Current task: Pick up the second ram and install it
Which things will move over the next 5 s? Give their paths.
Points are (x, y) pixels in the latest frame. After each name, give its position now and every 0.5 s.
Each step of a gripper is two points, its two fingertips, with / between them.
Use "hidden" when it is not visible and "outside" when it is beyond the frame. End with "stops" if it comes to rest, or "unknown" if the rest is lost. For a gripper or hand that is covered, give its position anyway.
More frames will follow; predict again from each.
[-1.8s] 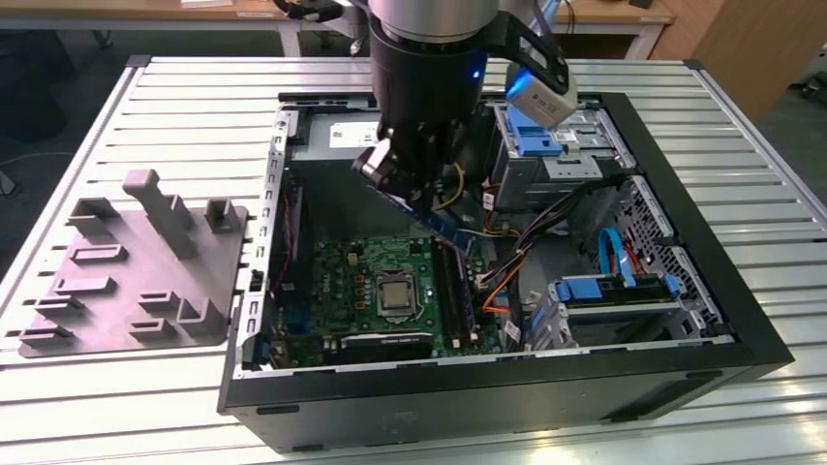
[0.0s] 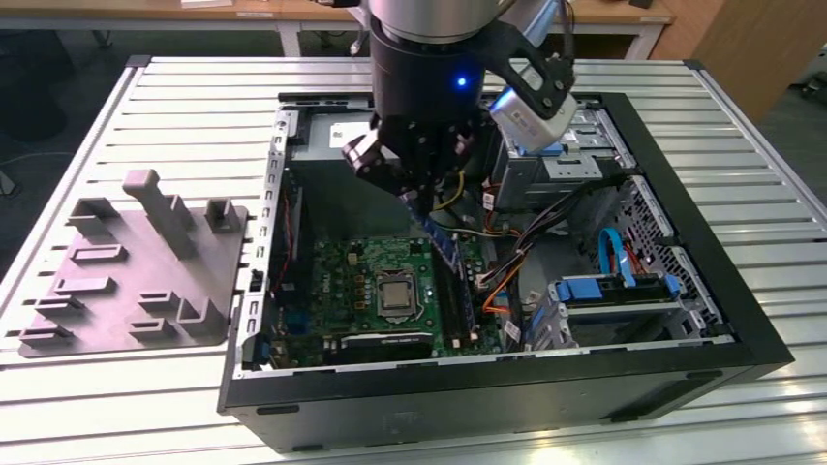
blue RAM stick: (423, 220) (423, 222) (423, 223) (423, 225) (423, 227) (423, 228) (423, 233) (423, 238) (426, 242) (429, 246) (432, 250)
gripper: (423, 215)/(421, 215) (423, 215)/(422, 216) (423, 216)/(422, 216) (424, 217)/(422, 217) (424, 217)/(422, 217) (424, 218)/(422, 218) (424, 222)/(422, 222) (424, 228)/(422, 228) (427, 232)/(425, 232) (430, 236)/(429, 236) (433, 239)/(431, 240)

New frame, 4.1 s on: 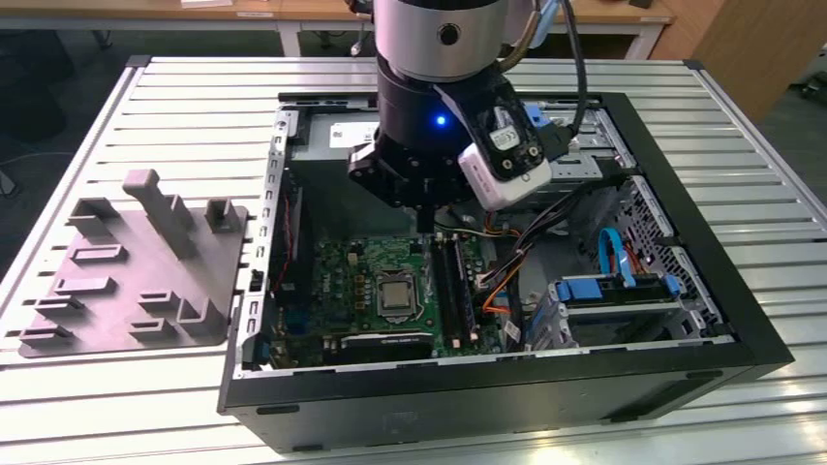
blue RAM stick: (426, 243) (430, 247) (433, 251) (437, 255) (440, 259) (441, 262) (440, 265) (439, 268) (441, 270) stops
gripper: (428, 233)/(426, 233) (431, 236)/(429, 236) (433, 240)/(432, 240) (437, 246)/(435, 246) (440, 251)/(439, 251) (441, 255)/(439, 255) (440, 259)/(439, 259) (439, 263)/(438, 263) (439, 268)/(437, 268) stops

